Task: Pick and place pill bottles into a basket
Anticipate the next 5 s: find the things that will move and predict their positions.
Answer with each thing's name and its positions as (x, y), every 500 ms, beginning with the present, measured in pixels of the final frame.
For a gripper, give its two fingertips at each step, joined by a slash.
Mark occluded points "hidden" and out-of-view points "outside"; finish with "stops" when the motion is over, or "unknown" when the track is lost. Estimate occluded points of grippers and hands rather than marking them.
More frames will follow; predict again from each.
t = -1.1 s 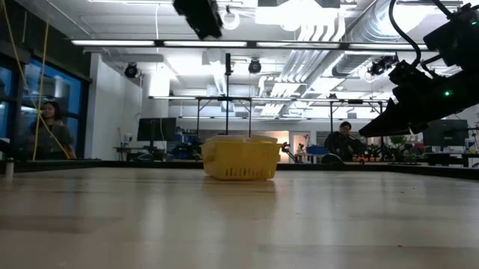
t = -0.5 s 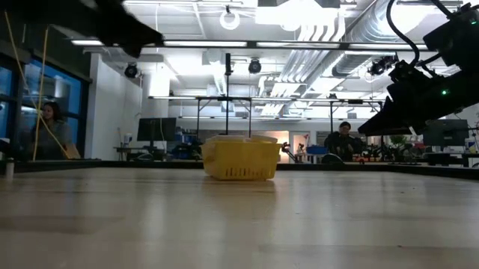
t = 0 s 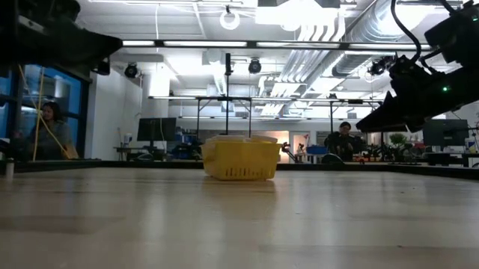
robot's left gripper: (125, 46)/(121, 44) (114, 45)/(112, 44) (116, 57)/(114, 56) (115, 55)/(114, 54) (113, 55)/(111, 53) (115, 56)/(113, 55) (115, 53)/(113, 52) (120, 61)/(117, 59) stops
robot's right gripper: (357, 127)/(361, 130) (346, 76)/(344, 83) (346, 62)/(346, 62) (374, 43)/(374, 43) (392, 42)/(392, 42) (379, 41)/(379, 41) (366, 61)/(366, 61) (366, 69)/(366, 69) stops

